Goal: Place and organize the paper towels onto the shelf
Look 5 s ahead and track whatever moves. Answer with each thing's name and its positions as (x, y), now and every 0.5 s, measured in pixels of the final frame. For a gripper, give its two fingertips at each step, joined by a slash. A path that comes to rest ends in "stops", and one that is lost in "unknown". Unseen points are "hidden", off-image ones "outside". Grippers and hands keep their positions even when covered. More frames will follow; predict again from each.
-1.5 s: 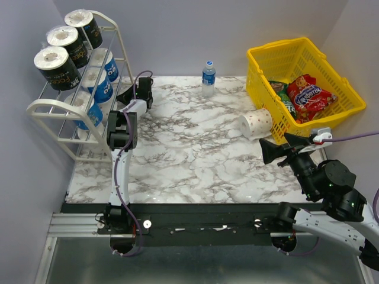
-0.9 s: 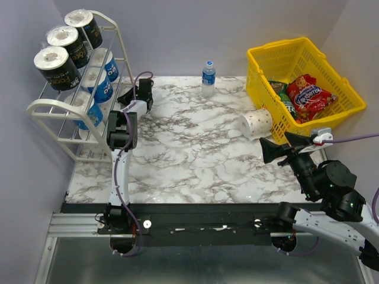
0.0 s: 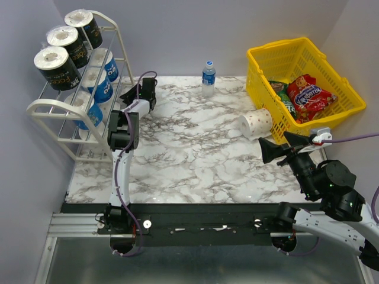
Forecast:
robot's left gripper: (121, 98)/(124, 101) (125, 93)/(128, 96) (117, 98)/(120, 100) (115, 98)/(117, 101) (117, 106)/(120, 109) (118, 110)/(120, 112) (118, 111)/(121, 114) (119, 113)/(121, 116) stops
robot's right gripper: (261, 137)/(284, 131) (263, 138)/(286, 132) (267, 140)/(290, 134) (268, 141)/(290, 135) (274, 142)/(295, 136) (274, 143)/(296, 137) (277, 143)/(298, 137) (279, 144)/(300, 138) (281, 144)/(302, 138) stops

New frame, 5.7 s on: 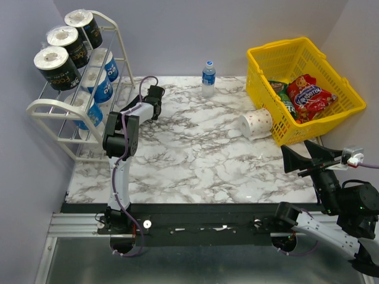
robot's left gripper: (121, 112)/(124, 114) (122, 117)/(125, 120) (131, 100)/(139, 108) (155, 94)/(172, 105) (143, 109)/(164, 116) (130, 108)/(140, 119) (116, 103)/(122, 113) (118, 104)/(126, 114) (111, 106)/(118, 117) (109, 105)/(114, 115) (107, 104)/(110, 112)
robot's right gripper: (284, 145)/(305, 139) (286, 145)/(308, 140) (283, 145)/(304, 140) (259, 136)/(285, 134) (238, 127)/(263, 123) (246, 134)/(267, 129) (254, 140)/(272, 134) (251, 141)/(270, 135) (255, 141)/(274, 134) (257, 140)/(277, 134) (257, 141)/(277, 135)

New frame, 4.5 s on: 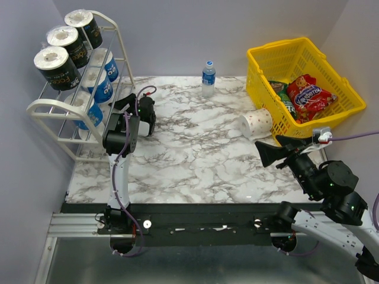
white paper towel roll: (110, 112) (110, 112) (110, 111) (111, 109) (117, 106) (131, 103) (158, 107) (173, 114) (172, 121) (170, 118) (164, 112)
robot's left gripper: (109, 105)/(114, 115) (107, 104)/(110, 112) (107, 101)/(108, 107) (108, 98)/(109, 103) (117, 96)/(118, 101) (127, 92)/(129, 96) (161, 88)/(166, 91) (164, 113)/(175, 116) (175, 112)/(190, 122) (173, 110)/(184, 121) (172, 113)/(180, 120)
robot's right gripper: (257, 140)/(277, 134) (257, 141)/(277, 135) (258, 141)/(278, 135) (258, 141)/(278, 135) (258, 141)/(278, 135) (258, 141)/(277, 135) (256, 144)/(274, 137) (264, 148)/(280, 141) (266, 151)/(282, 144) (269, 150)/(285, 144) (269, 150)/(285, 144)

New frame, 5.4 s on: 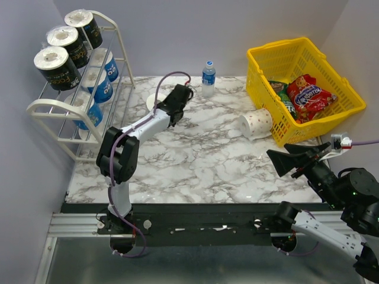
white paper towel roll: (159, 107) (139, 96) (127, 90) (125, 90) (122, 92) (119, 94) (117, 97) stops
robot's left gripper: (162, 106)/(167, 110) (136, 91)/(141, 95) (127, 87)/(132, 91) (126, 87)/(131, 92) (123, 89)/(128, 93) (119, 86)/(126, 92) (119, 83)/(127, 90) (120, 83)/(126, 89) (133, 90)/(141, 99) (198, 95)/(215, 100) (230, 126)/(244, 129)
robot's right gripper: (269, 150)/(285, 144) (256, 143)/(274, 137) (259, 142)/(277, 135) (258, 139)/(277, 133) (258, 139)/(276, 133) (257, 139)/(275, 133) (257, 140)/(276, 134) (257, 140)/(276, 134) (256, 141)/(275, 135) (263, 146)/(281, 139) (273, 150)/(290, 142)

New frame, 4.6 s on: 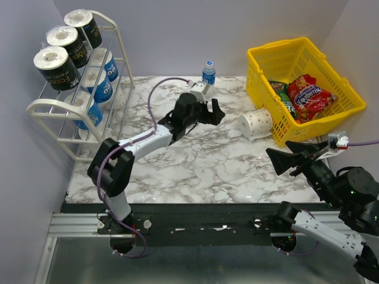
white paper towel roll: (115, 98) (115, 98) (115, 98) (115, 98) (115, 98) (115, 98) (115, 98) (115, 98) (117, 94) (119, 91) (120, 90)
white dotted paper towel roll: (256, 124) (256, 124) (256, 124) (255, 124) (249, 125) (188, 112) (142, 113) (126, 114) (119, 112) (113, 112) (111, 113)
robot's left gripper: (209, 111)/(225, 114) (238, 123)/(251, 125) (241, 124)/(255, 125) (246, 124)/(255, 124) (247, 126)/(252, 126) (195, 112)/(202, 116) (138, 114)/(144, 119) (128, 115)/(134, 119) (121, 110)/(126, 115) (115, 112)/(121, 116) (113, 114)/(118, 119)
robot's right gripper: (268, 148)/(286, 141) (273, 150)/(291, 142) (280, 150)/(298, 143) (281, 150)/(300, 144) (283, 150)/(301, 144) (299, 152)/(316, 146) (289, 154)/(305, 147) (290, 150)/(307, 143) (288, 149)/(305, 142) stops

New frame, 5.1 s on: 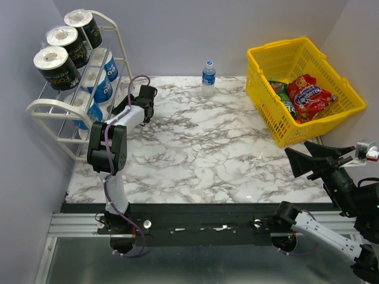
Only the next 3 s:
robot's left gripper: (112, 112)/(118, 118) (109, 110)/(116, 116) (109, 109)/(116, 116) (112, 107)/(118, 114) (142, 95)/(151, 102) (156, 112)/(176, 126) (158, 139)/(175, 151)
robot's right gripper: (288, 147)/(306, 141) (287, 147)/(305, 141) (288, 148)/(306, 142) (288, 148)/(306, 142) (275, 149)/(295, 143) (266, 150)/(285, 147) (259, 148)/(278, 146)

